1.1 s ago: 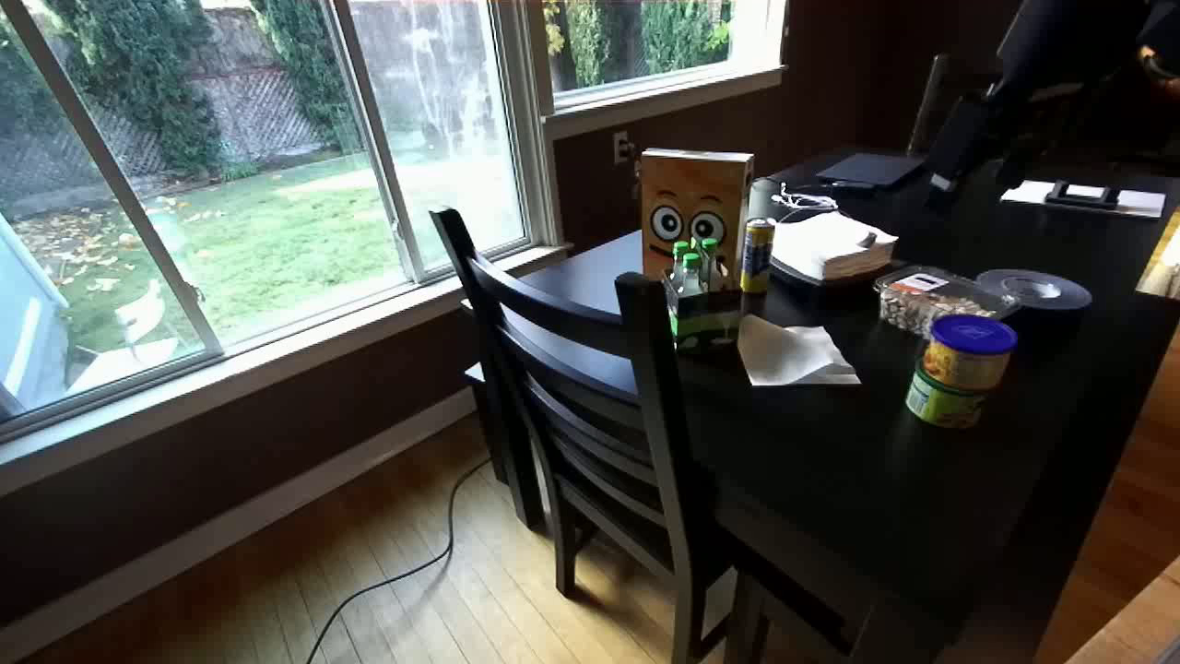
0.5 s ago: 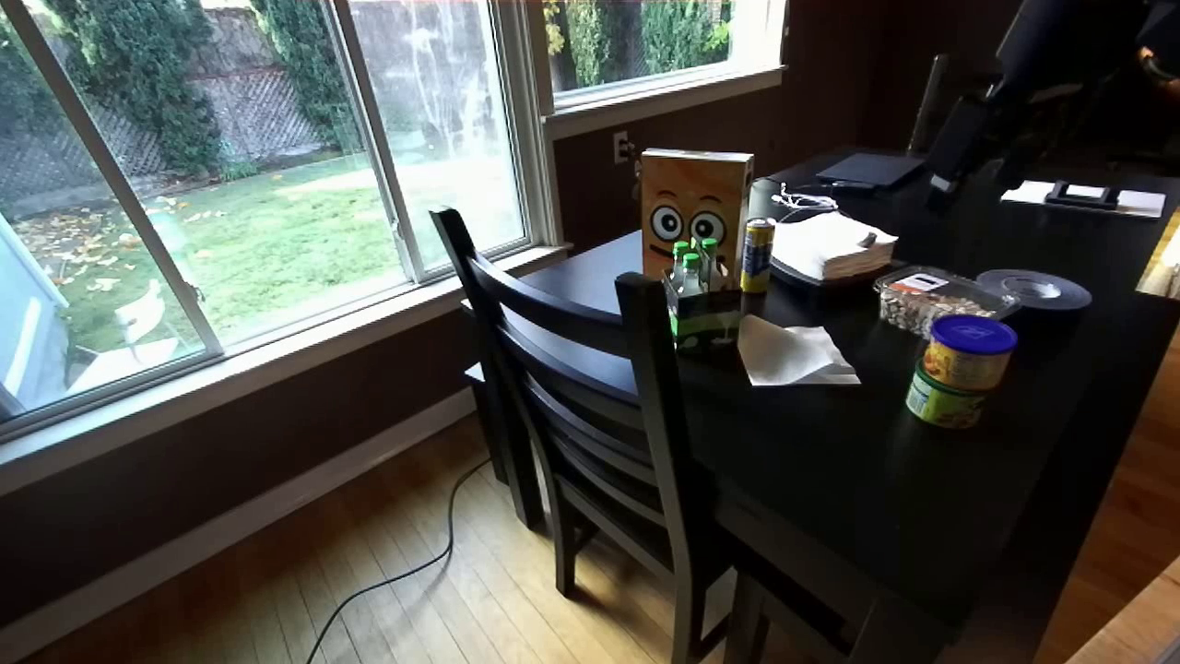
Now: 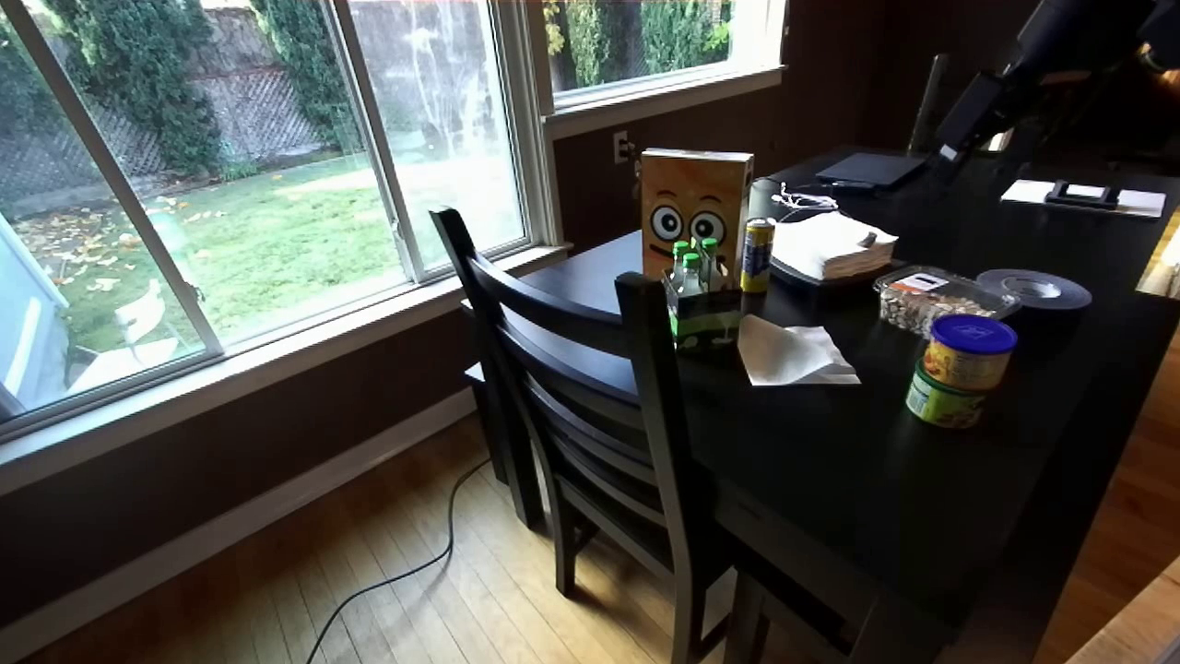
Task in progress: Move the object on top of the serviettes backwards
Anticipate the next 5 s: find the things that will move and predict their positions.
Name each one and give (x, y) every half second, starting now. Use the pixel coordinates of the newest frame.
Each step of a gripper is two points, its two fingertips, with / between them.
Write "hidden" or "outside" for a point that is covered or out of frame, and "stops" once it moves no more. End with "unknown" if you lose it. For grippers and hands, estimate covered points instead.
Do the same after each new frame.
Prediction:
small grey metal napkin weight: (865, 240) (865, 240) (865, 240) (865, 240) (865, 240) (865, 240) (865, 240) (865, 240) (860, 239) (849, 235) (837, 232)
black robot gripper: (938, 179)/(992, 184) (918, 170)/(971, 174) (878, 170)/(928, 176) (866, 173)/(916, 180) (865, 179)/(915, 186) (857, 194)/(905, 200) (847, 207)/(892, 212) (837, 215)/(881, 219) (831, 218)/(873, 222) stops

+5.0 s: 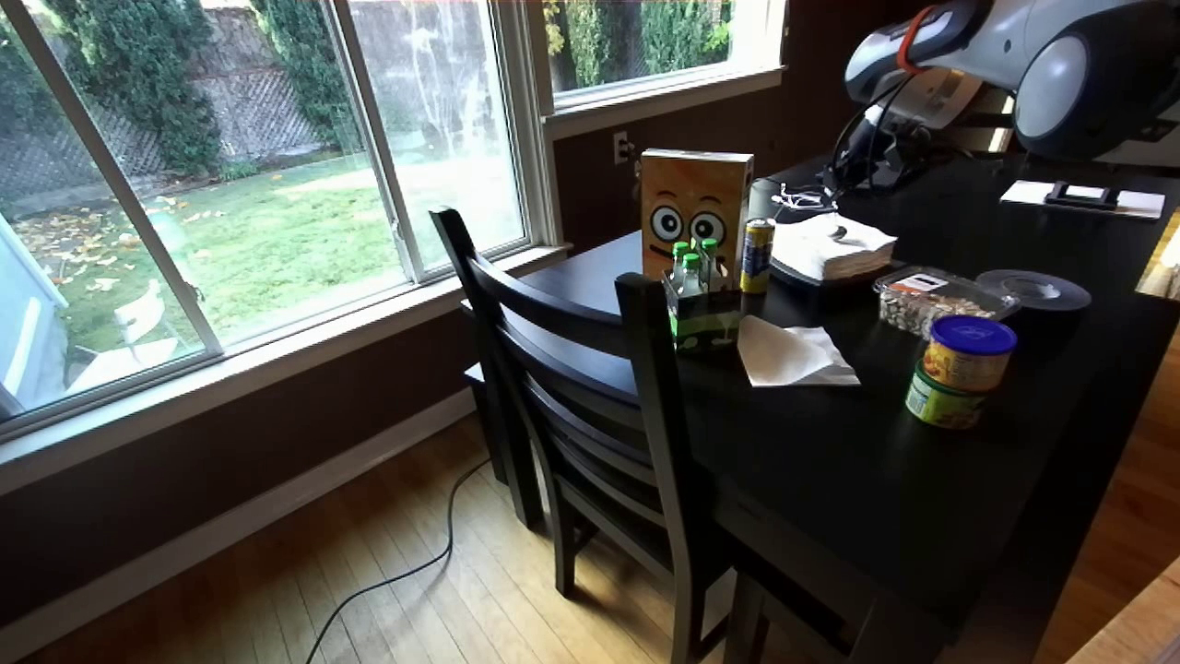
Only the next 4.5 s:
black robot gripper: (828, 210)/(868, 216) (825, 206)/(866, 212) (821, 202)/(861, 210) (817, 197)/(858, 204) (821, 202)/(861, 210) (821, 199)/(863, 205) (808, 195)/(854, 200) (774, 203)/(822, 208) (759, 205)/(809, 212) (763, 205)/(813, 212)

